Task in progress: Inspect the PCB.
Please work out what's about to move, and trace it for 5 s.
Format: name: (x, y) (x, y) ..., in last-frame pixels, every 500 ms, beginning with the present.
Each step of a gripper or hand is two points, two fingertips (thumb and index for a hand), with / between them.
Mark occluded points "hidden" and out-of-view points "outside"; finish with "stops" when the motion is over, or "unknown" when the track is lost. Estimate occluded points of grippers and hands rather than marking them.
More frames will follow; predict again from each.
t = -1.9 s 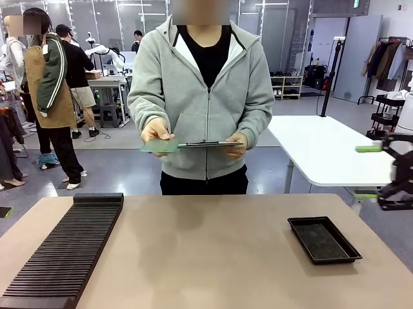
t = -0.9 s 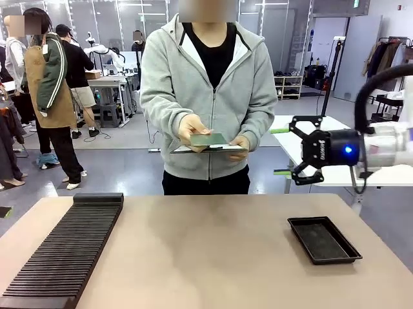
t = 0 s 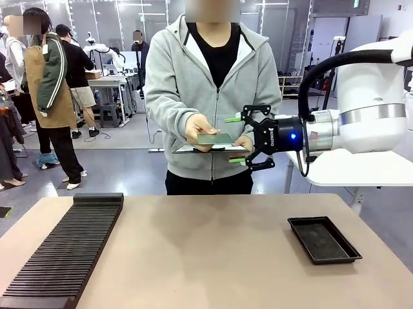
green circuit board: (215, 138) (216, 138) (216, 139) (216, 139) (216, 140) (217, 140) (218, 140) (216, 140) (215, 140) (225, 144) (255, 151)
clipboard with white paper: (212, 149) (213, 149) (212, 149) (211, 149) (211, 150) (211, 150) (210, 150) (204, 151) (197, 153) (195, 153) (198, 153)
hand on the left: (216, 132)/(210, 144) (217, 133)/(211, 144) (216, 133)/(211, 144) (215, 134)/(211, 145) (214, 134)/(211, 146) (216, 134)/(211, 146) (212, 134)/(207, 147) (186, 134)/(185, 150) (160, 134)/(162, 153) (148, 135)/(152, 155) (160, 139)/(160, 155)
hand on the right: (234, 144)/(228, 153) (234, 144)/(229, 153) (233, 144)/(228, 154) (233, 144)/(228, 154) (232, 145)/(227, 155) (233, 145)/(227, 155) (232, 145)/(226, 156) (226, 145)/(221, 157) (220, 145)/(215, 158) (217, 146)/(213, 158) (220, 146)/(217, 159)
robot's right gripper: (229, 158)/(225, 123) (219, 155)/(217, 120) (213, 155)/(212, 121) (208, 143)/(208, 134) (211, 145)/(211, 135) (212, 140)/(212, 139) (212, 143)/(212, 142) (212, 142)/(212, 141) (212, 142)/(212, 141) (223, 149)/(223, 148) (274, 167)/(274, 166)

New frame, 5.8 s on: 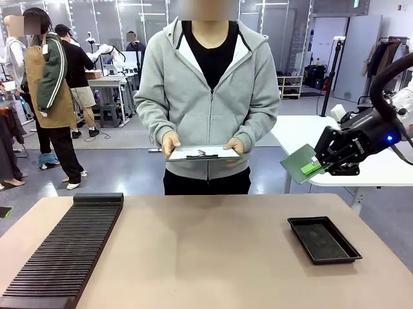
green circuit board: (303, 164) (313, 178) (323, 191) (323, 206) (321, 218) (317, 222) (314, 225) (316, 231) (321, 235) (321, 237) (320, 238)
clipboard with white paper: (204, 153) (202, 151) (201, 149) (196, 147) (193, 147) (197, 149) (201, 151) (200, 152) (202, 152) (208, 152) (208, 151)
red pen: (201, 153) (200, 149) (198, 146) (195, 136) (192, 128) (196, 129) (199, 130) (192, 128) (186, 126) (189, 126) (183, 122)
hand on the left: (178, 144)/(173, 156) (185, 143)/(187, 148) (192, 141)/(201, 141) (192, 133)/(199, 135) (191, 126)/(196, 130) (194, 126)/(197, 131) (196, 126)/(198, 131) (190, 124)/(190, 130) (184, 121)/(183, 128) (187, 120)/(186, 127) (182, 118)/(181, 124)
hand on the right: (225, 147)/(224, 159) (223, 145)/(222, 157) (222, 143)/(219, 154) (219, 142)/(216, 152) (217, 141)/(213, 150) (219, 143)/(215, 153) (222, 145)/(218, 156) (220, 145)/(217, 156) (222, 145)/(219, 157) (226, 147)/(224, 158) (226, 145)/(224, 157)
robot's right gripper: (305, 174)/(304, 173) (307, 180)/(307, 179) (327, 204)/(327, 203) (327, 218)/(327, 218) (321, 230)/(321, 229) (316, 236)/(316, 236) (316, 236)/(314, 235) (326, 240)/(310, 229) (335, 242)/(313, 233) (336, 239)/(312, 235) (338, 231)/(313, 227)

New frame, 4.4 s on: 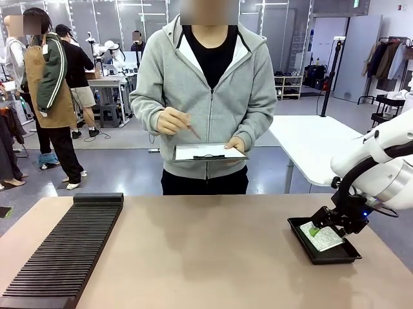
clipboard with white paper: (208, 153) (208, 151) (207, 151) (206, 151) (205, 150) (203, 149) (201, 148) (198, 149) (187, 147) (172, 142) (175, 142)
red pen: (190, 127) (185, 122) (179, 121) (184, 122) (190, 123) (193, 120) (196, 118) (182, 117) (172, 122) (165, 131) (168, 134)
hand on the left: (188, 121)/(187, 127) (183, 118)/(182, 124) (178, 117)/(178, 123) (183, 117)/(183, 123) (189, 117)/(190, 123) (191, 115)/(192, 121) (193, 114)/(194, 120) (181, 113)/(182, 120) (176, 121)/(173, 126) (174, 133)/(166, 137) (177, 136)/(169, 139)
hand on the right: (226, 147)/(224, 158) (226, 145)/(224, 157) (225, 145)/(223, 156) (225, 145)/(223, 156) (224, 145)/(222, 156) (223, 144)/(220, 154) (221, 143)/(219, 153) (219, 143)/(216, 154) (209, 139)/(204, 150) (196, 132)/(185, 143) (198, 131)/(186, 144)

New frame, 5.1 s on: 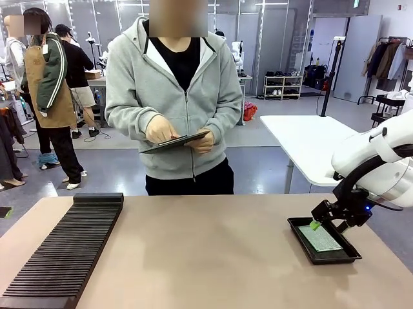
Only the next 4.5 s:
clipboard with white paper: (176, 142) (186, 141) (199, 139) (207, 139) (210, 139) (204, 139) stops
red pen: (169, 135) (183, 137) (197, 135) (207, 135) (211, 135) (204, 135) stops
hand on the left: (178, 136)/(169, 140) (184, 135)/(177, 139) (185, 135)/(180, 140) (186, 137)/(185, 144) (187, 136)/(187, 143) (181, 137)/(181, 144) stops
hand on the right: (199, 131)/(187, 144) (208, 134)/(198, 144) (221, 135)/(214, 143) (229, 136)/(223, 144) (229, 136)/(223, 144) (224, 137)/(218, 144) stops

